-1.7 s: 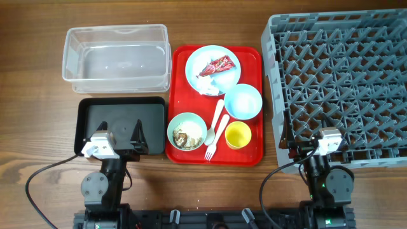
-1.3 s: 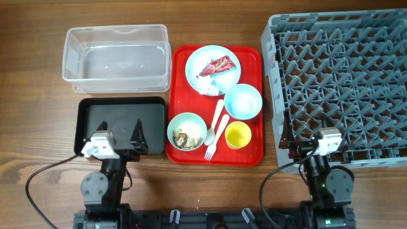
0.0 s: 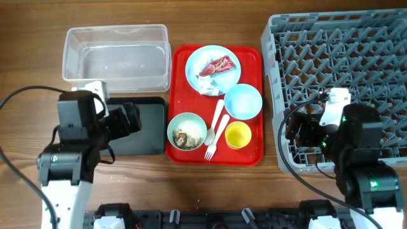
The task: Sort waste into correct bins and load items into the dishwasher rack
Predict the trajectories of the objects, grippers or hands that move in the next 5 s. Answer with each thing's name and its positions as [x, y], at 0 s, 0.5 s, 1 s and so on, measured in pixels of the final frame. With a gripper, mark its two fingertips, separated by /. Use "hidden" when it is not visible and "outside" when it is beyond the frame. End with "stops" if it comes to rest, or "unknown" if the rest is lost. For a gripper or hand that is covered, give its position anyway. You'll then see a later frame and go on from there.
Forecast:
crumpled white napkin: [207, 86] hidden hidden hidden hidden hidden hidden [145, 69] stops
crumpled white napkin: [202, 64] hidden hidden hidden hidden [202, 64] [202, 64] hidden hidden hidden [136, 56]
robot's left gripper: [104, 118]/[137, 109] [143, 54]/[175, 53] [200, 81]/[225, 87] [202, 84]/[214, 88] [207, 79]/[207, 79] [130, 49]/[142, 47] [170, 41]/[193, 43] [194, 62]/[212, 65] [200, 72]/[200, 72] [159, 46]/[159, 46] [155, 46]/[177, 44]

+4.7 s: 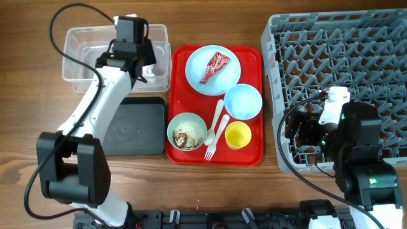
red wrapper: [215, 67] [215, 67] [215, 67] [213, 61] [203, 38] hidden hidden hidden [109, 73] stops
green bowl: [187, 132] [187, 132] [187, 132] [187, 132] [187, 132] [187, 132] [187, 131] [188, 131] [189, 130] [185, 125] [167, 118]
rice and food scraps: [187, 136] [187, 136] [187, 136] [187, 136] [187, 136] [187, 136] [187, 136] [188, 135] [189, 134] [186, 129] [167, 122]
robot's left gripper: [132, 52]/[146, 49] [185, 54]/[209, 56] [197, 74]/[215, 77] [208, 80]/[210, 80] [187, 53]/[187, 53] [116, 59]/[118, 56] [136, 70]/[156, 58] [202, 119]/[219, 118] [206, 127]/[209, 127] [206, 127]/[206, 127] [180, 105]/[180, 105]

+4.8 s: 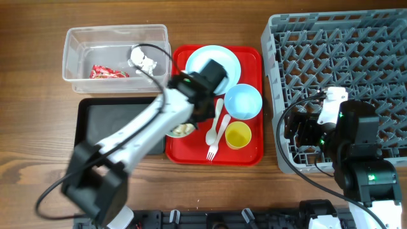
green bowl: [179, 120] [149, 116] [134, 112] [125, 107] [125, 101] [146, 101] [181, 108] [194, 111] stops
rice and food scraps: [180, 124] [148, 119] [130, 131] [123, 135] stops
yellow cup: [238, 135] [238, 135] [238, 135] [238, 135] [238, 135] [238, 135] [238, 135] [238, 135] [238, 135] [233, 135] [225, 73]
robot's left gripper: [198, 115]/[198, 115] [166, 106]/[166, 106] [130, 103]/[130, 103] [119, 98]/[119, 98] [116, 94]/[116, 94] [135, 94]/[135, 94] [201, 107]/[201, 107] [199, 112]/[209, 114] [221, 120]/[233, 123] [223, 134]/[223, 134] [216, 76]/[216, 76]
robot's right gripper: [285, 113]/[319, 116] [285, 113]/[319, 116] [285, 113]/[319, 116] [285, 113]/[319, 116] [285, 113]/[319, 116] [285, 113]/[319, 116] [285, 113]/[319, 116] [285, 113]/[319, 116] [293, 111]/[328, 117] [294, 112]/[329, 119] [261, 108]/[288, 106]

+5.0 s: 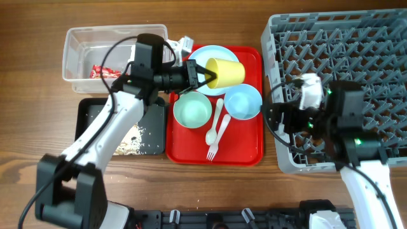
yellow cup: [225, 73] [236, 86] [242, 87] [242, 84] [241, 84] [241, 83] [260, 78] [284, 72] [365, 94] [398, 118] [390, 124]
robot's left gripper: [216, 76]/[216, 76] [227, 91]/[227, 91] [233, 94]/[233, 94] [235, 89]/[235, 88] [234, 89]/[234, 89] [234, 89]/[234, 88] [218, 93]/[226, 88] [172, 102]/[187, 97] [161, 100]/[178, 94] [161, 100]/[178, 94] [160, 97]/[182, 91]
robot's right gripper: [261, 108]/[288, 106] [237, 101]/[242, 89] [240, 95]/[239, 87] [240, 93]/[239, 88] [239, 93]/[240, 86] [239, 91]/[240, 85] [239, 87]/[245, 87] [272, 78]/[288, 83] [370, 90]/[388, 108] [395, 109]/outside [384, 104]/[402, 132]

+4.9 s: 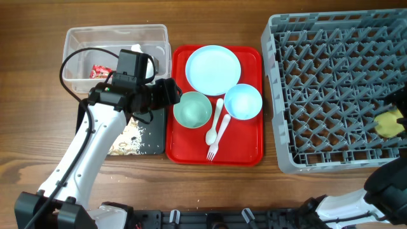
light blue bowl: [243, 102] [243, 102] [243, 102] [242, 102] [238, 102] [268, 76] [348, 13] hidden hidden hidden [394, 62]
robot's left gripper: [159, 99]/[181, 93] [194, 81]/[216, 82] [167, 106]/[194, 101] [159, 108]/[187, 101] stops
robot's right gripper: [387, 105]/[406, 134] [354, 76]/[377, 100] [254, 74]/[282, 74] [238, 96]/[264, 96] [251, 105]/[252, 105] [270, 81]/[270, 81] [391, 15]/[391, 15] outside outside outside [393, 44]/outside

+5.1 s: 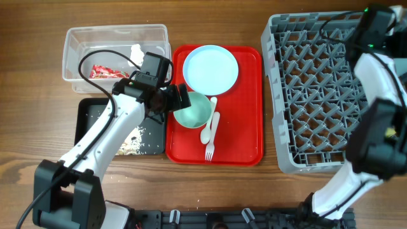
green bowl: [193, 110] [193, 110] [193, 110] [196, 107] [230, 93] [300, 67] [370, 41] [367, 34] [347, 40] [333, 48] [334, 48]
robot's left gripper: [159, 108]/[187, 100] [143, 118]/[173, 109] [101, 124]/[128, 104] stops
robot's right gripper: [392, 42]/outside [288, 42]/[314, 40] [208, 98]/[227, 94] [210, 113]/[210, 113] [271, 48]/[272, 48] outside [397, 31]/[397, 31] [367, 33]/[368, 33] [351, 50]/[362, 48] [315, 34]/[343, 31] [228, 65]/[247, 64]

